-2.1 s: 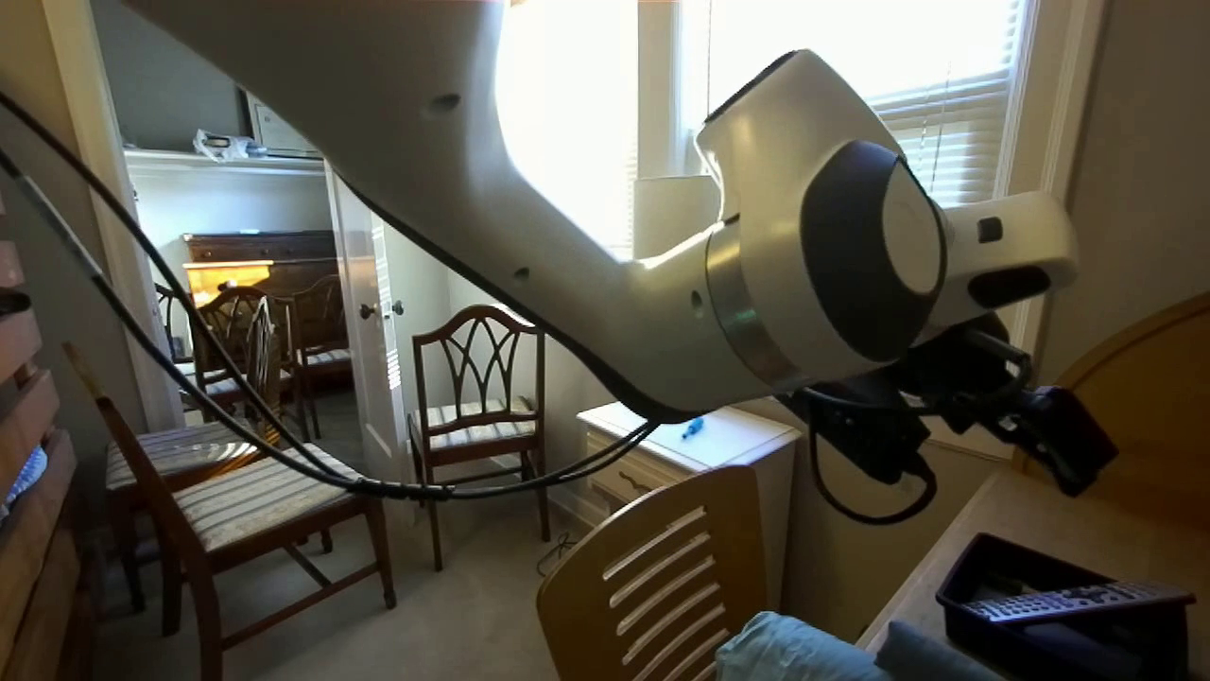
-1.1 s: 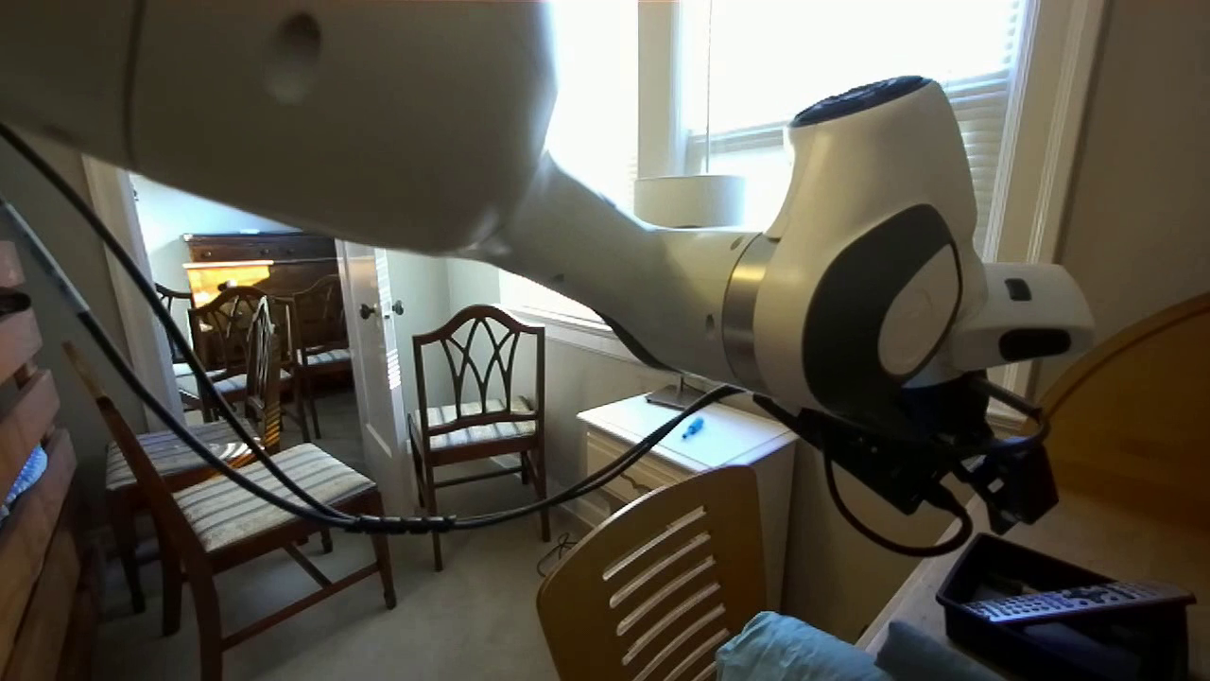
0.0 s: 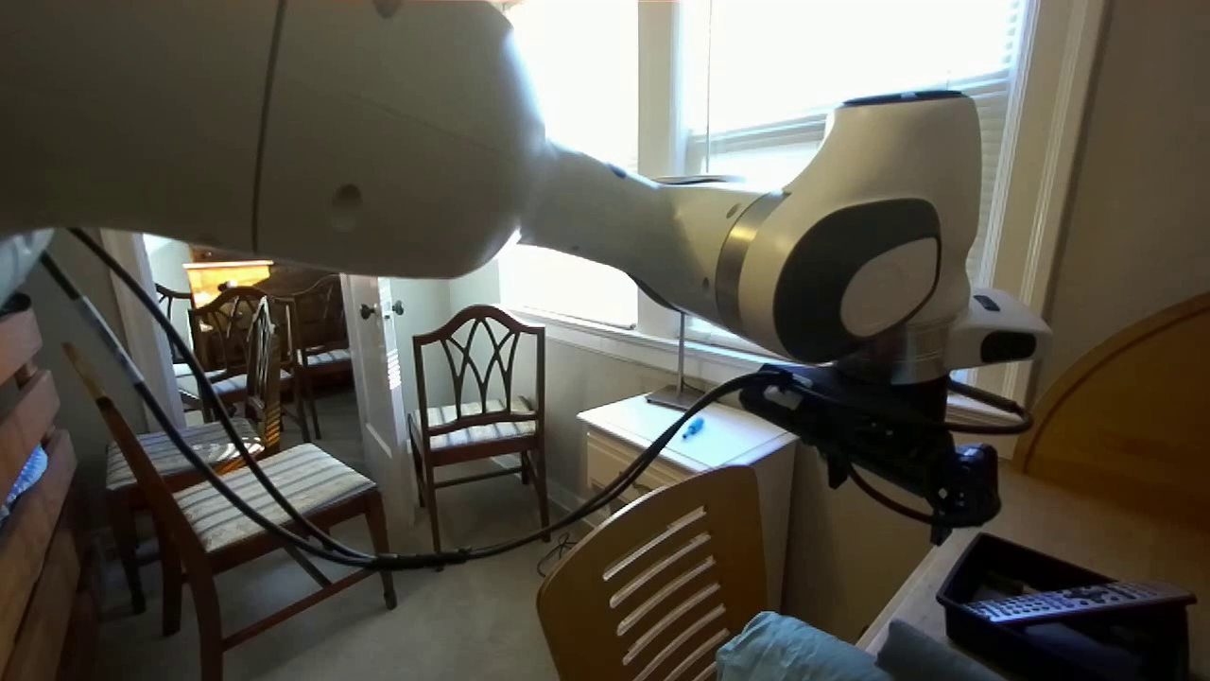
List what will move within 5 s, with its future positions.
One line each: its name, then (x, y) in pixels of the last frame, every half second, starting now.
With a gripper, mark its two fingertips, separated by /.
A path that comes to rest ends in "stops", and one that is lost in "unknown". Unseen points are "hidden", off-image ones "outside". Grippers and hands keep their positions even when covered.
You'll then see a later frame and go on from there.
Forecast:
gripper: (939, 541)/(843, 491) (916, 534)/(824, 488) (805, 502)/(732, 469) (713, 484)/(651, 459) (684, 484)/(624, 460) (671, 507)/(615, 481) (650, 511)/(596, 487) (662, 520)/(611, 503) (657, 526)/(607, 510) (668, 531)/(616, 516) (664, 531)/(619, 518)

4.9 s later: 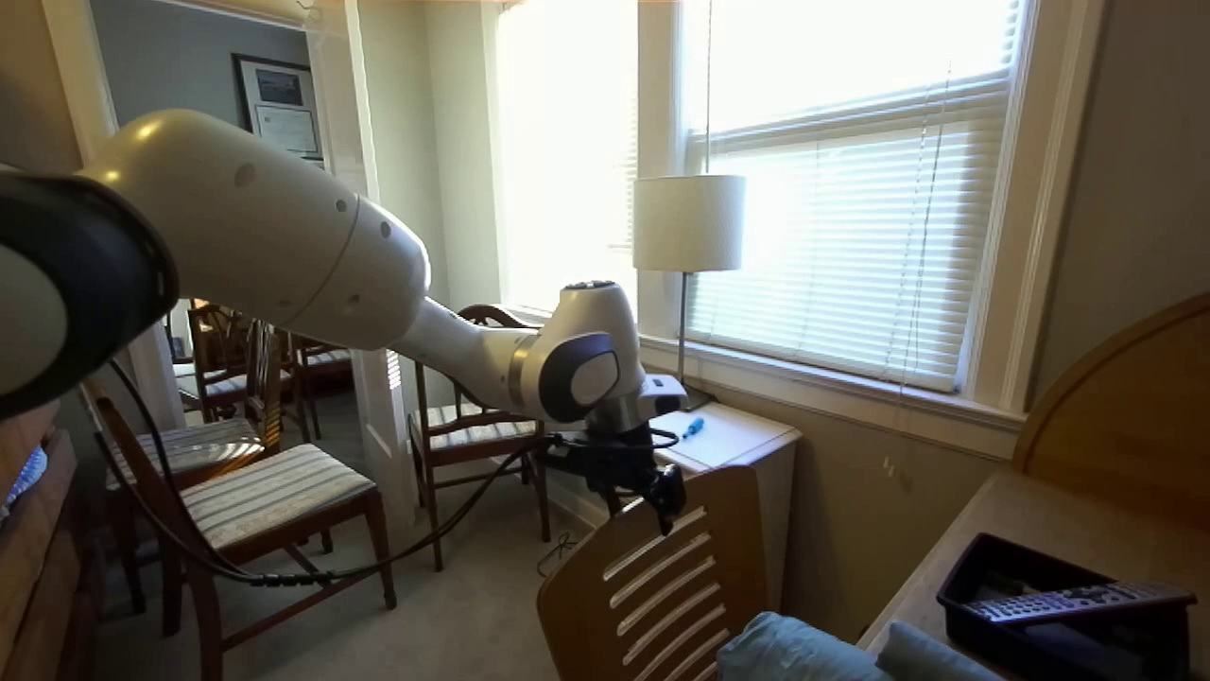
gripper: (666, 531)/(617, 516) (648, 529)/(626, 522) (638, 531)/(617, 527) (624, 523)/(575, 508) (633, 524)/(581, 506) (636, 512)/(587, 498) (641, 522)/(592, 507) (657, 532)/(608, 520) (646, 533)/(617, 526) (645, 535)/(635, 532) (641, 532)/(632, 529)

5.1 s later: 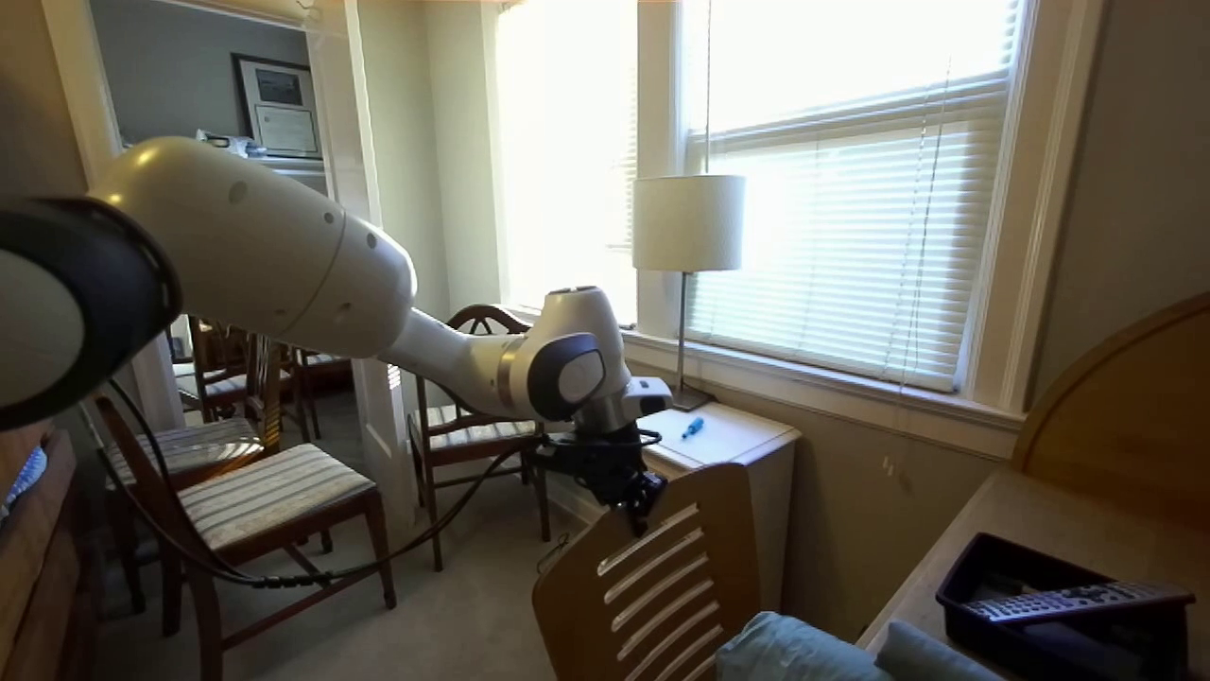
wooden chair with slotted back: (652, 598) (637, 593) (622, 588) (611, 585) (601, 583) (591, 580) (584, 579) stops
gripper: (639, 531)/(630, 529) (617, 521)/(608, 519) (603, 511)/(594, 510) (587, 500)/(579, 499) (574, 494)/(566, 492) (574, 493)/(565, 492) (569, 496)/(561, 495) (550, 489)/(541, 489) stops

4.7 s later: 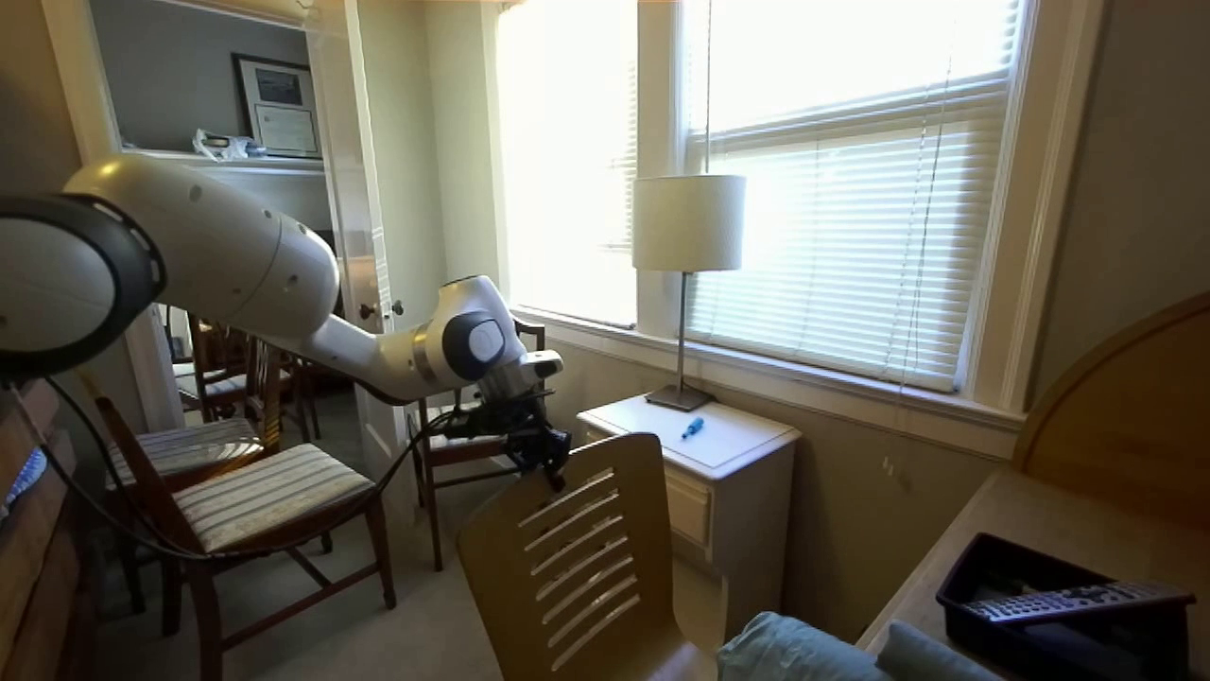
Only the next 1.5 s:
gripper: (559, 485)/(551, 486) (565, 468)/(553, 469) (603, 346)/(570, 357) (629, 409)/(589, 408)

